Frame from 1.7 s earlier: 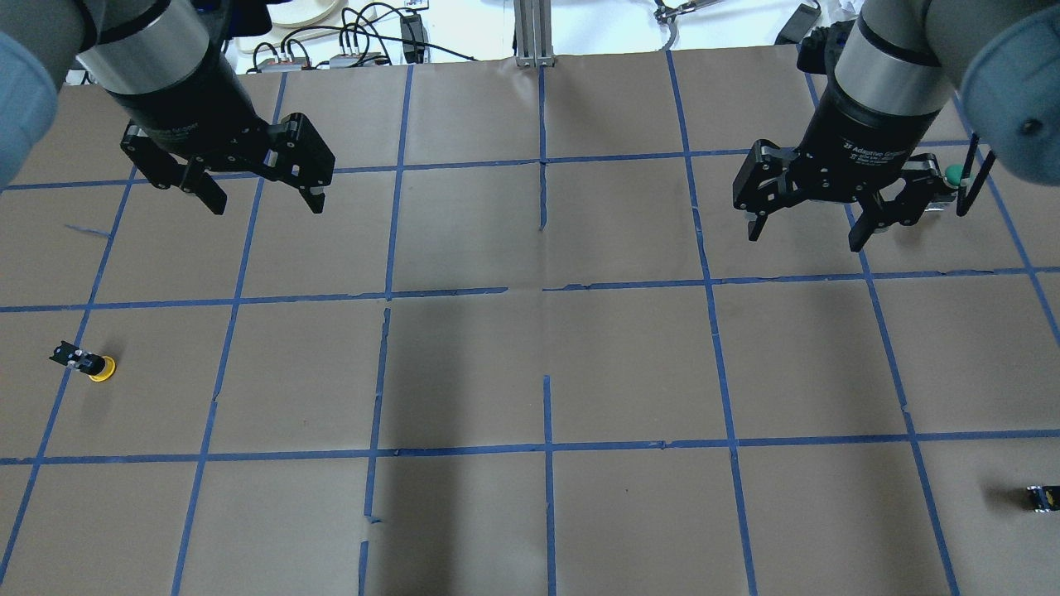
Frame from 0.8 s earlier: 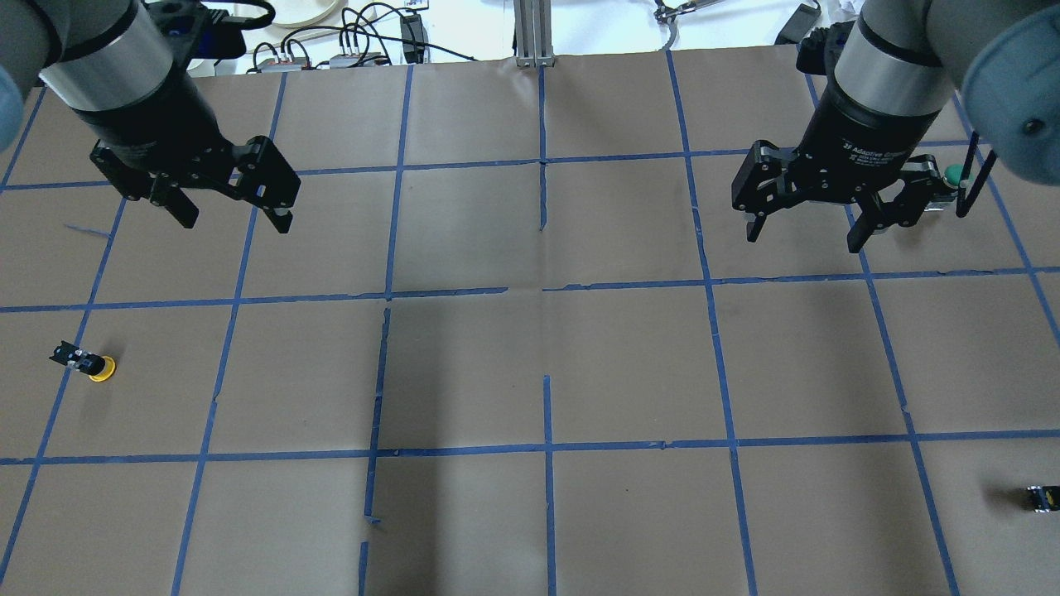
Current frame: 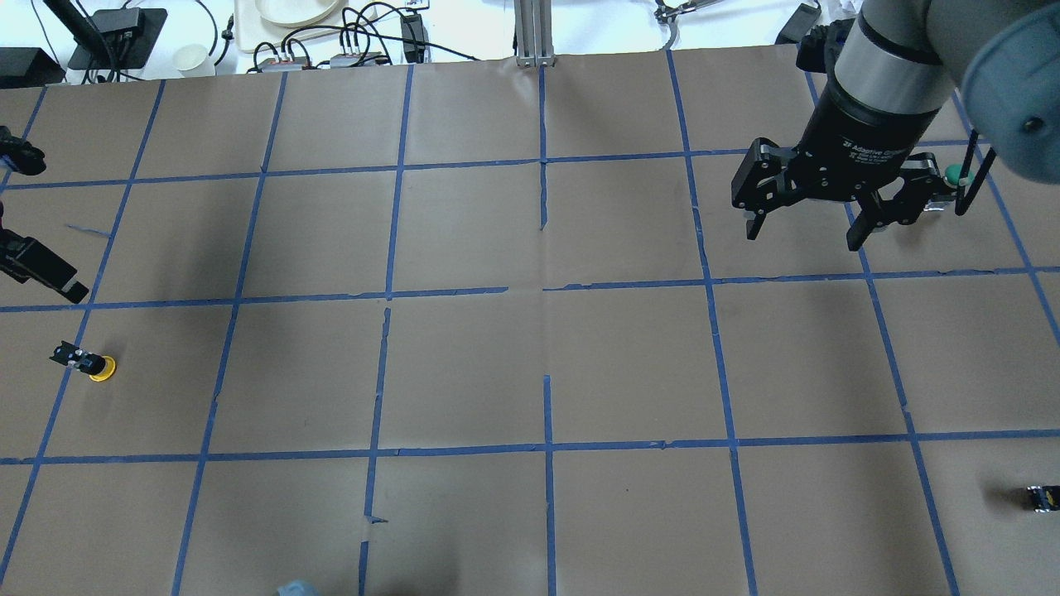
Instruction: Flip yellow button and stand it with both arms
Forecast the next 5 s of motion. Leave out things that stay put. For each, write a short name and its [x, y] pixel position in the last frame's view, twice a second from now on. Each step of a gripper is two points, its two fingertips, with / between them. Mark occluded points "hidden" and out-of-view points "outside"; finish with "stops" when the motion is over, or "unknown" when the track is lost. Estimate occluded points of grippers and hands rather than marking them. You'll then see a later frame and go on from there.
yellow push button: [84, 361] [84, 361] [84, 361] [84, 361] [83, 359] [180, 313] [295, 259] [409, 205] [479, 134] [530, 64] [540, 28]
robot's left gripper: [30, 286]/[82, 304] [23, 313]/[68, 337] [45, 343]/[89, 366] [56, 351]/[94, 371] [68, 358]/[87, 368] [61, 326]/[80, 337] [186, 280]/[205, 282] [370, 203]/[391, 190] [476, 130]/[492, 101] [505, 68]/[514, 27] [514, 43]/outside
robot's right gripper: [754, 235]/[845, 245] [753, 235]/[845, 245] [754, 235]/[846, 246] [755, 235]/[847, 246] [755, 236]/[847, 246] [756, 237]/[848, 247] [754, 226]/[846, 245] [673, 193]/[743, 253] [625, 141]/[671, 225] [619, 66]/[644, 165] [601, 17]/[619, 126]

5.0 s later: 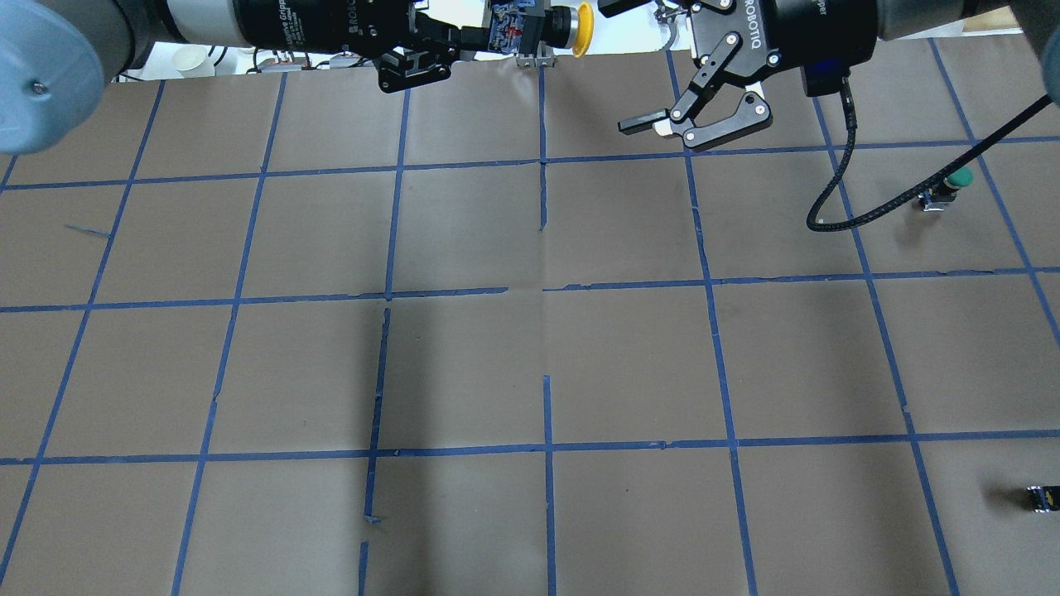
yellow push button: [540, 28] [540, 26] [539, 24] [538, 24] [538, 25] [538, 25] [537, 14] [567, 7] [650, 46] [739, 131] [837, 219]
robot's left gripper: [514, 43]/outside [514, 43]/outside [514, 40]/outside [513, 37]/outside [513, 39]/outside [513, 40]/outside [508, 52]/outside [493, 72]/outside [451, 134]/[486, 58] [342, 192]/[408, 161] [275, 190]/[355, 193]
robot's right gripper: [601, 18]/[619, 127] outside/[605, 99] outside/[599, 91] outside/[585, 79] outside/[569, 85] [553, 4]/[558, 68] [551, 2]/[554, 50] outside/[575, 40] [676, 13]/[680, 57] [735, 107]/[752, 139] [831, 192]/[858, 212]

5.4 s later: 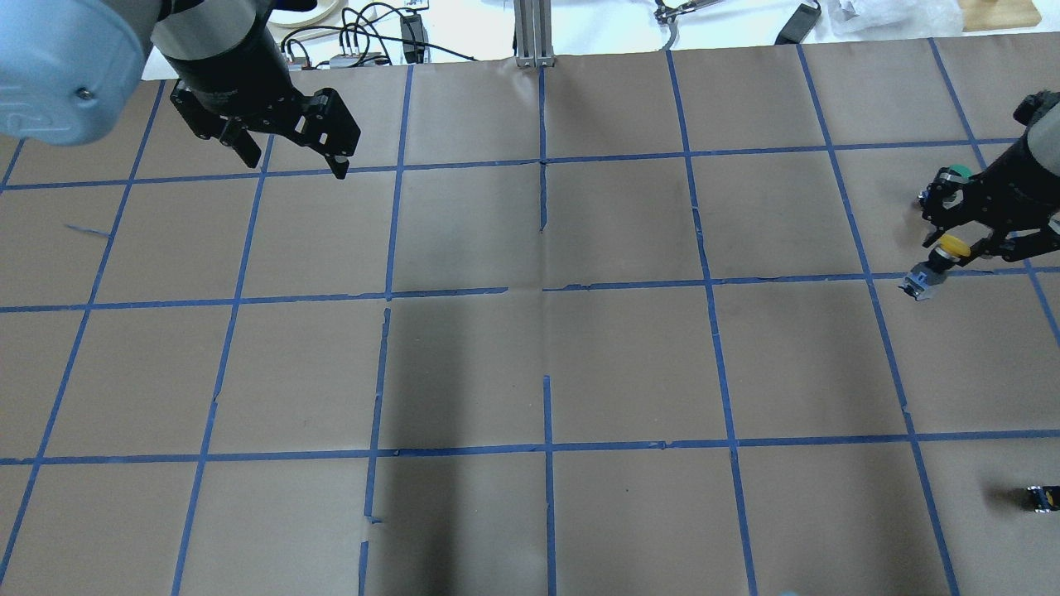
yellow push button: [934, 267] [980, 277] [992, 288] hidden hidden hidden hidden hidden [990, 321] stops
robot's right gripper: [925, 241]/[956, 258] [984, 257]/[1015, 274] [998, 268]/[1026, 285] [994, 278]/[1020, 297] [990, 288]/[1014, 308] [998, 293]/[1025, 313] [995, 284]/[1044, 319] [1007, 254]/outside [983, 219]/outside [881, 204]/[972, 230] [769, 205]/[856, 228]

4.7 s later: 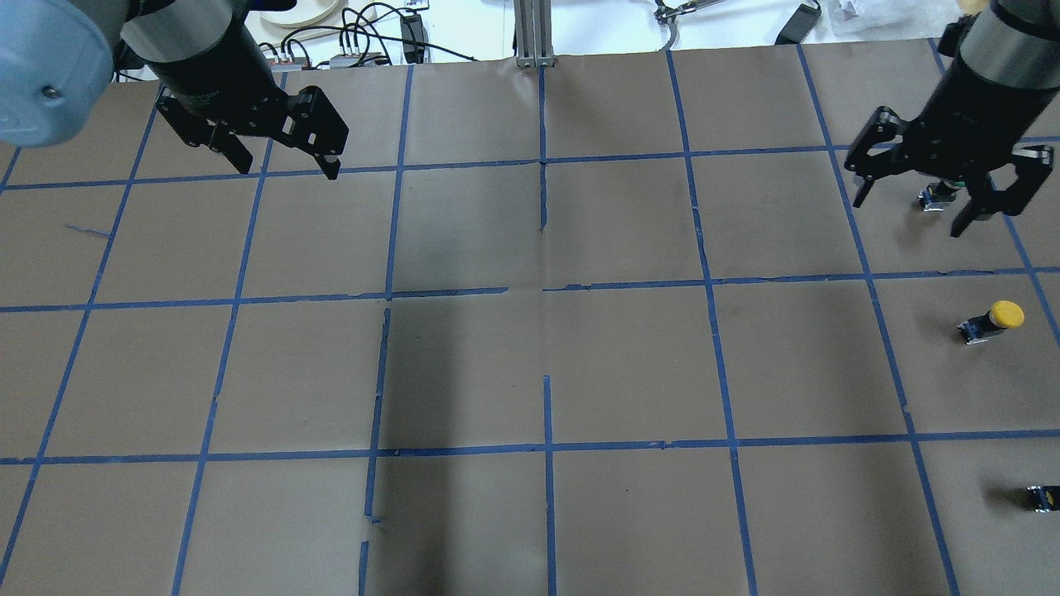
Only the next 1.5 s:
robot's right gripper: [820, 201]/[907, 229] [756, 217]/[846, 233] stops

